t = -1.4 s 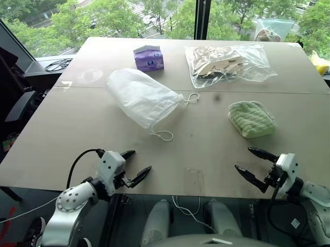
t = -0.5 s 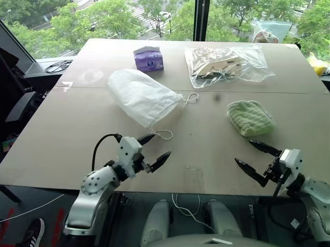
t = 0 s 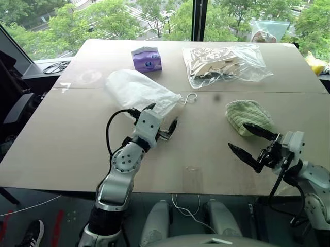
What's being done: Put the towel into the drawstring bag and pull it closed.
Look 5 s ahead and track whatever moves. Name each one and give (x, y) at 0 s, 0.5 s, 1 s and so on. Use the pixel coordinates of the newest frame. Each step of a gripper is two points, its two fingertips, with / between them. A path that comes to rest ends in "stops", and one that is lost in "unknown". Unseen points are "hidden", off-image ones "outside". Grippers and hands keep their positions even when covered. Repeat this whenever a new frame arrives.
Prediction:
white drawstring bag: (141, 98) (141, 97) (140, 96) (141, 96) (150, 96) (155, 96) (158, 95) (160, 95) (170, 95) (169, 90) (156, 76)
green towel: (249, 118) (249, 118) (249, 118) (250, 119) (245, 113) (237, 108) (230, 104) (223, 99) (204, 119) (193, 127) (204, 110)
left gripper: (156, 103)/(177, 117) (151, 107)/(165, 116) (146, 111)/(152, 116) (139, 107)/(143, 108) (150, 104)/(153, 105) (156, 104)/(159, 105) (160, 105)/(163, 106) (164, 105)/(167, 107) (170, 106)/(172, 108) (175, 107)/(177, 108) (181, 110)/(183, 112)
right gripper: (243, 124)/(228, 143) (251, 120)/(235, 139) (259, 116)/(241, 134) (261, 115)/(243, 132) (253, 108)/(241, 127) (241, 104)/(234, 120) (229, 104)/(224, 113) (218, 103)/(215, 106) (198, 121)/(196, 123) (188, 124)/(186, 125) (203, 103)/(200, 105)

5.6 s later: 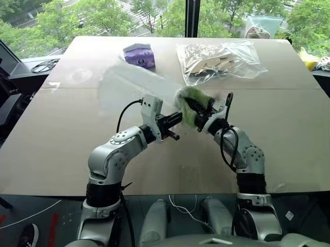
white drawstring bag: (140, 91) (145, 78) (157, 66) (163, 82) (164, 83) (148, 63) (155, 69) (154, 74) (180, 46) (195, 87) (206, 102)
green towel: (195, 105) (187, 127) (199, 108) (202, 107) (204, 113) (196, 96) (206, 77) (195, 105) (202, 64) (205, 96) (209, 104)
left gripper: (183, 113)/(184, 115) (185, 106)/(186, 108) (188, 108)/(189, 109) (196, 101)/(197, 103) (191, 107)/(192, 109) (201, 111)/(202, 113) (204, 104)/(205, 107) (205, 89)/(206, 91) (203, 104)/(204, 106) (199, 93)/(200, 95) (190, 89)/(192, 91)
right gripper: (187, 97)/(184, 99) (175, 121)/(173, 122) (193, 103)/(191, 105) (196, 93)/(194, 96) (203, 109)/(201, 111) (199, 99)/(196, 101) (208, 78)/(205, 81) (197, 105)/(195, 109) (210, 72)/(207, 75) (209, 89)/(205, 92) (216, 77)/(213, 83)

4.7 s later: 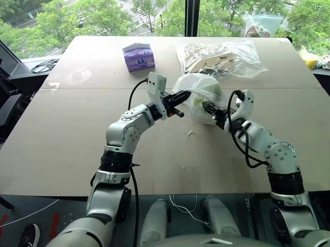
white drawstring bag: (200, 97) (211, 105) (216, 109) (216, 109) (216, 108) (217, 108) (217, 111) (218, 113) (216, 104) (218, 92) (219, 84)
green towel: (206, 101) (212, 106) (216, 108) (216, 109) (217, 109) (217, 110) (217, 111) (217, 112) (215, 104) (218, 97) (219, 93)
left gripper: (190, 91)/(191, 93) (190, 88)/(192, 90) (191, 86)/(193, 89) (193, 86)/(194, 89) (194, 87)/(195, 89) (191, 93)/(194, 97) (187, 102)/(192, 109) (183, 112)/(190, 122) (164, 90)/(166, 93) (132, 61)/(134, 62) (103, 40)/(105, 41)
right gripper: (205, 102)/(202, 104) (223, 61)/(221, 68) (242, 88)/(234, 99) (241, 124)/(226, 135) (237, 131)/(228, 137) (240, 131)/(237, 134) (242, 129)/(240, 131) (244, 126)/(243, 129) (263, 93)/(260, 97) (295, 76)/(292, 79) (320, 71)/(318, 73)

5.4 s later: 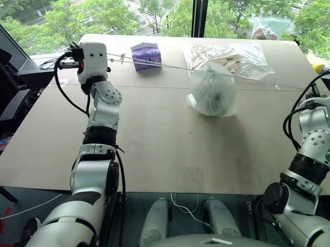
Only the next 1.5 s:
white drawstring bag: (213, 91) (204, 103) (199, 120) (200, 120)
green towel: (213, 96) (205, 108) (198, 124) (199, 125)
left gripper: (95, 51)/(97, 52) (129, 77)/(134, 85) (159, 108)/(167, 125) (143, 121)/(153, 138)
right gripper: (310, 89)/(308, 91) (289, 91)/(280, 97) (271, 119)/(257, 135) (281, 137)/(269, 154)

